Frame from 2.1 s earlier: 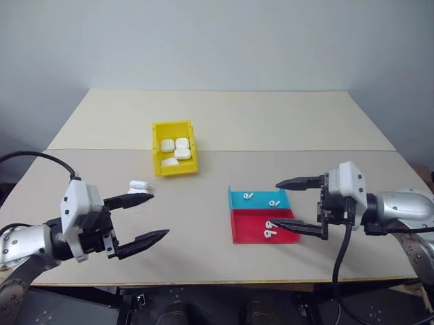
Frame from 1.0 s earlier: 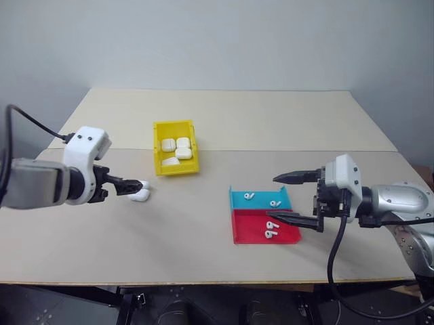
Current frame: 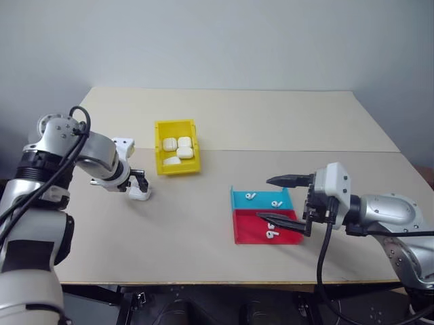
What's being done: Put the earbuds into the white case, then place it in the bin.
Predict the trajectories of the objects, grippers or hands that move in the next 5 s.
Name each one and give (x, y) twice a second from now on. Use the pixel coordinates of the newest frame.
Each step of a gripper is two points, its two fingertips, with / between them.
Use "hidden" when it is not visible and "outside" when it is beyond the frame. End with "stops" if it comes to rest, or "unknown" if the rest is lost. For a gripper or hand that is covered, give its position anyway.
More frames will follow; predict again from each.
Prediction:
white earbud charging case: (139, 191) (139, 191) (139, 191) (139, 189) (147, 172) (172, 174) (188, 201) (191, 209) stops
white earbud: (270, 234) (270, 234) (270, 234) (270, 234) (270, 234) (270, 234) hidden hidden hidden (283, 242) (283, 242)
left gripper: (120, 189)/(146, 191) (124, 191)/(150, 192) (128, 193)/(154, 193) (131, 191)/(152, 193) (140, 173)/(159, 180) (170, 169)/(186, 190) (189, 189)/(200, 223) (192, 195)/(203, 232) stops
right gripper: (266, 181)/(256, 214) (267, 185)/(256, 219) (269, 185)/(260, 218) (270, 186)/(260, 219) (275, 188)/(266, 222) (276, 202)/(271, 230) (272, 219)/(269, 238) (270, 223)/(267, 242) (271, 221)/(268, 238) (270, 221)/(268, 235) (269, 223)/(267, 233)

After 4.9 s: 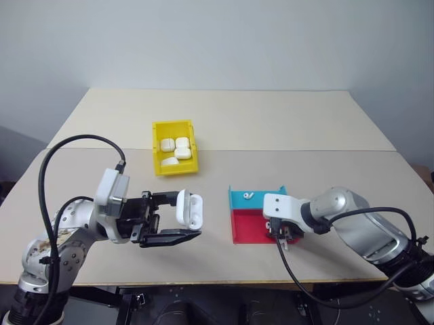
white earbud charging case: (189, 211) (191, 201) (202, 179) (221, 169) (222, 167) (221, 166) (199, 166) (189, 176) (179, 178) stops
white earbud: (271, 225) (265, 203) (248, 153) (232, 147) (228, 152) (226, 159) (203, 160) (192, 169) (182, 170) stops
left gripper: (191, 198)/(201, 232) (192, 190)/(204, 224) (201, 171)/(215, 201) (220, 164)/(233, 190) (221, 162)/(234, 188) (220, 161)/(233, 186) (197, 161)/(213, 186) (186, 170)/(206, 195) (175, 172)/(197, 197) stops
right gripper: (269, 221)/(267, 235) (265, 200)/(262, 206) (250, 149)/(244, 156) (231, 144)/(226, 151) (230, 143)/(221, 158) (231, 140)/(219, 167) (259, 132)/(253, 161) (238, 184)/(249, 195) (239, 191)/(251, 200) (239, 193)/(248, 199) (242, 194)/(246, 198)

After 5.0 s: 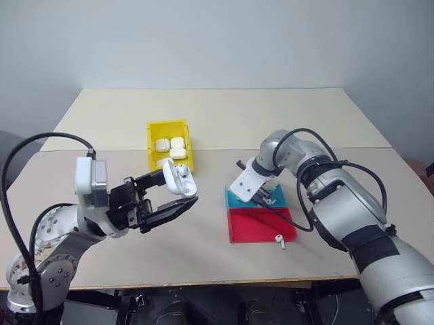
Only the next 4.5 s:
white earbud charging case: (180, 179) (198, 159) (216, 158) (217, 162) (217, 161) (216, 160) (220, 163) (227, 168) (170, 117) (171, 142)
white earbud: (183, 171) (203, 151) (221, 152) (222, 156) (221, 156) (221, 154) hidden hidden hidden hidden
white earbud: hidden (263, 160) (236, 155) (232, 151) (227, 160) (222, 167) hidden hidden hidden hidden
left gripper: (176, 173)/(198, 198) (195, 154)/(214, 179) (214, 154)/(229, 179) (215, 158)/(229, 182) (215, 158)/(229, 181) (214, 157)/(229, 179) (217, 159)/(232, 179) (221, 162)/(237, 180) (157, 118)/(183, 121) (160, 129)/(185, 126)
right gripper: (242, 194)/(246, 198) (264, 155)/(260, 165) (237, 150)/(232, 158) (233, 146)/(227, 154) (234, 150)/(229, 162) (239, 151)/(234, 167) (237, 156)/(234, 164) (229, 163)/(227, 167) (249, 158)/(248, 160) (247, 154)/(246, 156)

